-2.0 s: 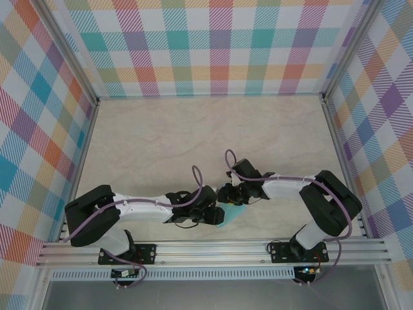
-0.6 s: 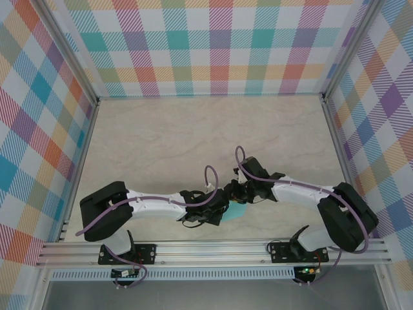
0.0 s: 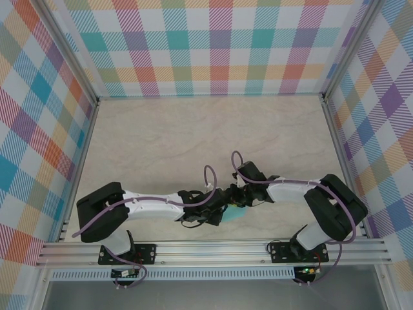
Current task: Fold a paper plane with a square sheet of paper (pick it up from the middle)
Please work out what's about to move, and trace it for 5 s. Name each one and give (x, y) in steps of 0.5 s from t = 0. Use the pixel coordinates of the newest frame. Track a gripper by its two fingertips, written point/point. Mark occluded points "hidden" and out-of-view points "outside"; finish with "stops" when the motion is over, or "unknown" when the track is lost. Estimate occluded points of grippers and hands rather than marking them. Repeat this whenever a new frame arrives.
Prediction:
robot's left gripper: (214, 215)/(218, 216) (217, 214)/(220, 214) (218, 219)/(221, 220) (218, 224)/(221, 224) (216, 213)/(220, 213) (217, 217)/(220, 217) (220, 218)/(222, 218) stops
robot's right gripper: (223, 201)/(227, 203) (222, 201)/(227, 203) (222, 201)/(227, 203) (222, 201)/(227, 203) (222, 201)/(227, 203) (222, 201)/(227, 202) (221, 199)/(226, 201) (222, 203)/(226, 204) (229, 193)/(233, 196) (237, 186)/(241, 189) (244, 178)/(248, 182)

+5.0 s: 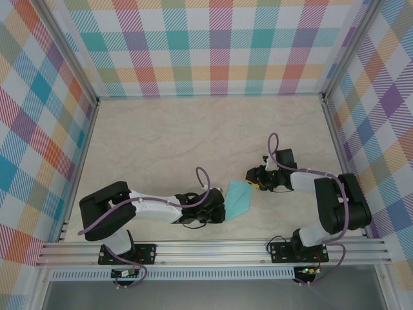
light blue folded paper: (237, 200) (236, 201) (236, 201) (236, 201) (236, 201) (236, 201) (235, 201) (233, 199) (233, 198) (233, 192) (238, 181)
robot's left gripper: (222, 216)/(223, 216) (222, 205)/(226, 206) (211, 202)/(217, 202) (209, 204)/(216, 204) (208, 204)/(215, 205) (213, 205)/(221, 205) (217, 206)/(223, 206) (218, 206)/(223, 207) (218, 206)/(222, 207) (217, 205)/(221, 206) (187, 195)/(196, 193)
robot's right gripper: (244, 178)/(249, 181) (247, 185)/(253, 189) (244, 201)/(252, 206) (239, 208)/(248, 214) (238, 206)/(246, 213) (238, 206)/(246, 213) (238, 205)/(245, 212) (234, 196)/(240, 202) (230, 194)/(235, 198) (228, 193)/(229, 194) (237, 177)/(238, 177)

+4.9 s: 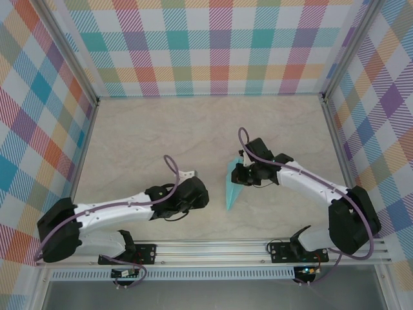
light blue folded paper: (236, 180) (250, 185) (216, 194) (213, 194) (213, 194) (213, 194) (217, 194) stops
robot's left gripper: (197, 196)/(205, 195) (163, 199)/(172, 195) (157, 201)/(167, 196) (159, 202)/(169, 197) (169, 204)/(180, 200) (179, 202)/(190, 198) (186, 200)/(198, 197) (195, 202)/(206, 198) (203, 200)/(213, 195) (205, 201)/(213, 197) (210, 198)/(217, 194)
robot's right gripper: (232, 180)/(234, 180) (247, 183)/(249, 182) (212, 196)/(221, 191) (210, 186)/(228, 182) (215, 203)/(219, 203) (216, 201)/(219, 201) (224, 200)/(227, 201) stops

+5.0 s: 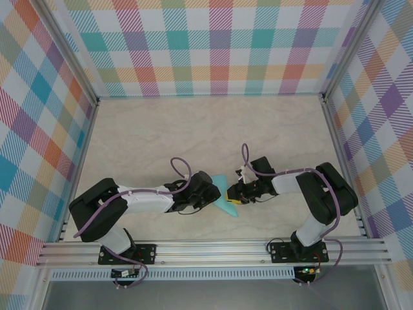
light blue folded paper: (217, 194) (218, 193) (215, 190) stops
robot's left gripper: (210, 198)/(217, 194) (216, 195)/(217, 194) (208, 194)/(208, 194) (206, 190)/(206, 190) (207, 189)/(207, 189) (208, 189)/(208, 189) (208, 189)/(208, 189) (193, 186)/(204, 179) (182, 188)/(194, 181) (190, 190)/(200, 184) (200, 190)/(208, 185)
robot's right gripper: (226, 198)/(228, 200) (226, 197)/(229, 199) (231, 189)/(238, 190) (225, 207)/(233, 200) (214, 212)/(219, 201) (214, 205)/(218, 196) (217, 199)/(218, 197) (215, 202)/(215, 201) (217, 198)/(217, 198) stops

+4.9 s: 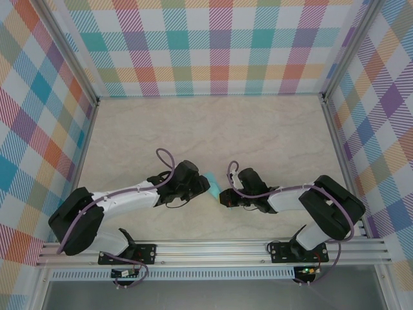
light blue folded paper: (214, 188) (216, 188) (217, 187) (218, 187) (219, 187) (219, 186) (220, 185) stops
robot's left gripper: (198, 190)/(206, 185) (209, 186)/(217, 182) (214, 187)/(222, 183) (218, 186)/(226, 183) (216, 181)/(225, 176) (210, 182)/(220, 178) (216, 181)/(225, 176) (218, 184)/(227, 180) stops
robot's right gripper: (219, 199)/(219, 199) (220, 199)/(220, 199) (220, 198)/(221, 198) (220, 197)/(221, 198) (223, 198)/(223, 198) (225, 195)/(225, 195) (226, 196)/(226, 196) (226, 197)/(226, 197) (226, 198)/(228, 199) (231, 202)/(233, 203) (232, 204)/(232, 204)

